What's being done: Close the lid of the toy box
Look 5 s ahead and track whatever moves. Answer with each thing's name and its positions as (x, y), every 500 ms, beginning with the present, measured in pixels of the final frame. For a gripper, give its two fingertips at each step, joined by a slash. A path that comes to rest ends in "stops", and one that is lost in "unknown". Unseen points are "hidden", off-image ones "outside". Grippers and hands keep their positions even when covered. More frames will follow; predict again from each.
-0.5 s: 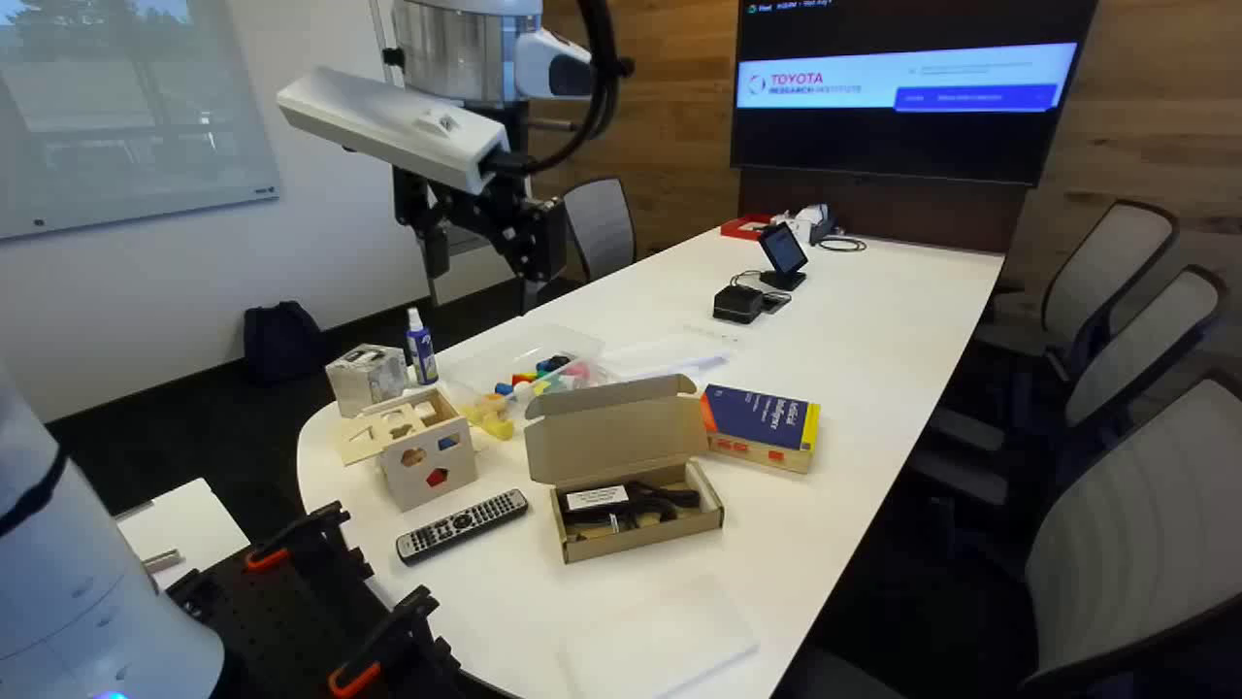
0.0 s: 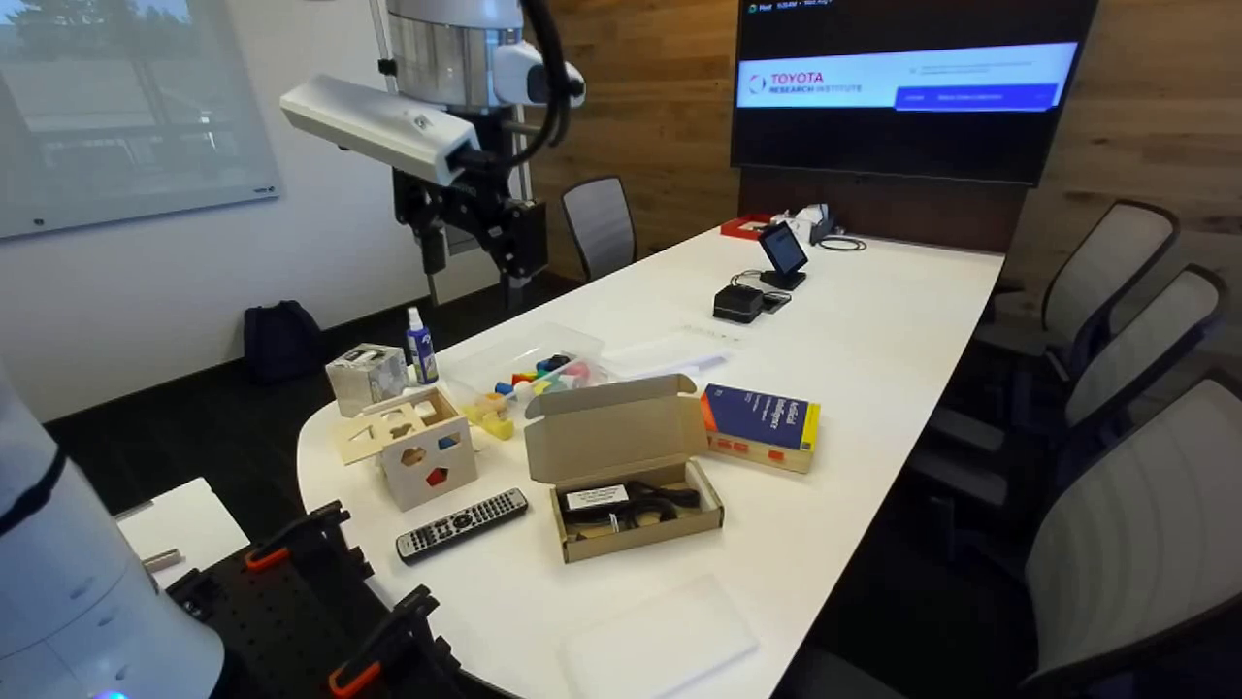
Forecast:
gripper: (512, 305)/(441, 274) (461, 286)/(423, 256) (370, 309)/(352, 284) (352, 354)/(346, 327) (357, 395)/(350, 365) (336, 424)/(331, 394) (337, 452)/(332, 423) (346, 454)/(340, 426) (361, 450)/(350, 424) (402, 430)/(384, 409) (404, 423)/(387, 401)

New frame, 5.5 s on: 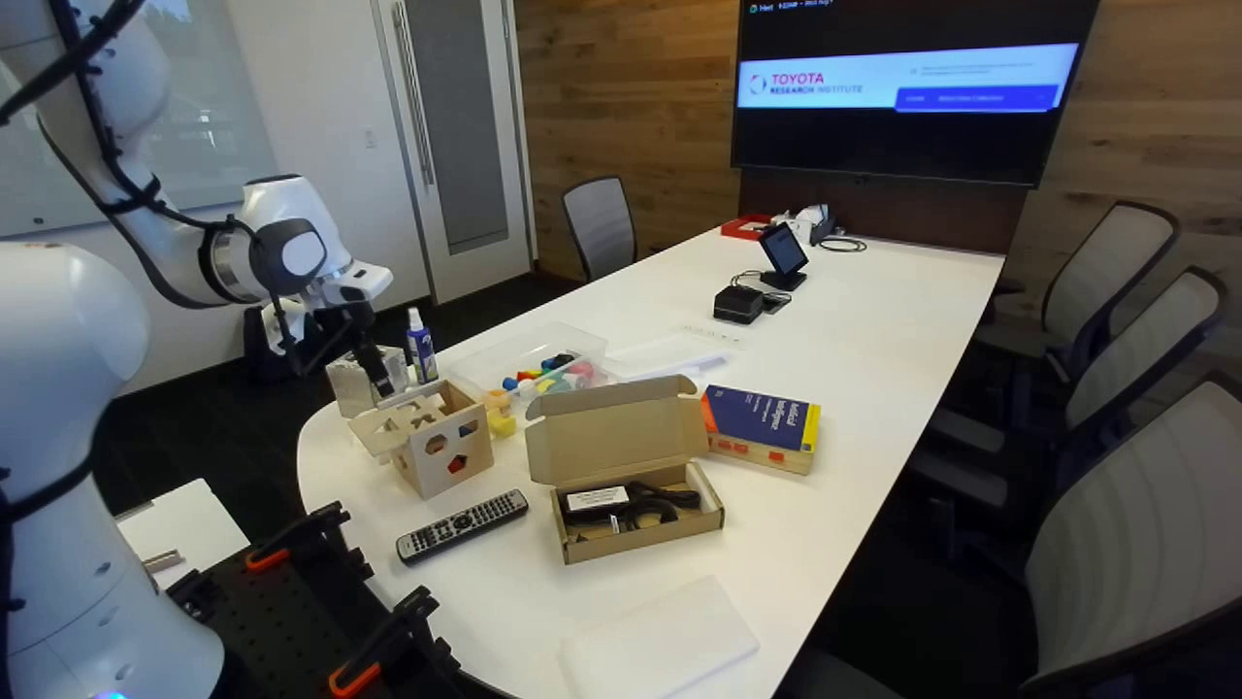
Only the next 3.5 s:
wooden lid with shape cutouts: (400, 421) (400, 421) (403, 421) (408, 419) (419, 414) (430, 408) stops
gripper: (390, 390)/(376, 368) (338, 407)/(327, 380) (341, 440)/(329, 411) (360, 455)/(346, 427) (370, 454)/(353, 426) (398, 441)/(378, 415) (402, 434)/(381, 408) (408, 373)/(384, 352)

